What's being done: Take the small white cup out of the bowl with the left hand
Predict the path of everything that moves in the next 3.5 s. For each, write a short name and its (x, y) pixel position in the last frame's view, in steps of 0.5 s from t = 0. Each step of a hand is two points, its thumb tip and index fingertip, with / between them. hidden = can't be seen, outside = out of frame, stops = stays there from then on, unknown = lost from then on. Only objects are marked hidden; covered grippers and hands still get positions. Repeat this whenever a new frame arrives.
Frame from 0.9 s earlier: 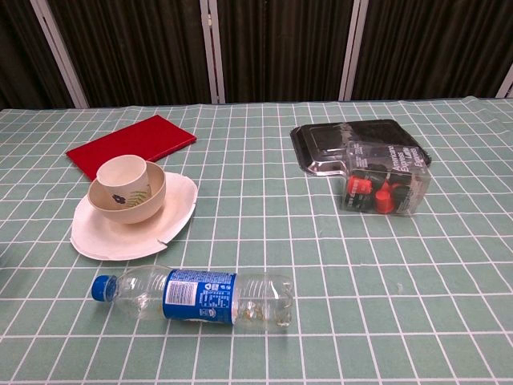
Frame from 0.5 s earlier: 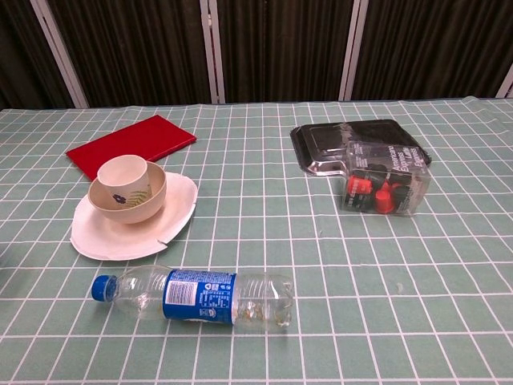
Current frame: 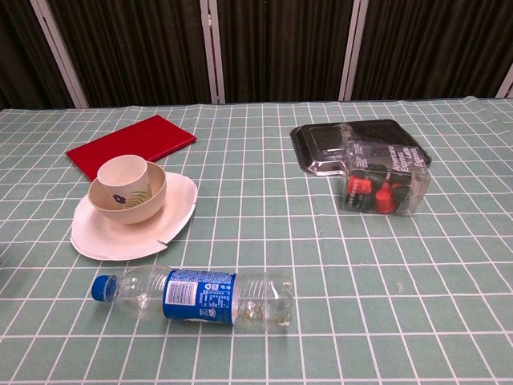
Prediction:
small white cup with flower print: (126, 184) (126, 184) (125, 181) (123, 166) (65, 142) (24, 159) (23, 184) (24, 189)
left robot hand: outside (48, 180)/(56, 148) (97, 186)/(100, 169) (103, 180)/(105, 170) (44, 160)/(46, 152) (2, 176)/(4, 167) outside outside

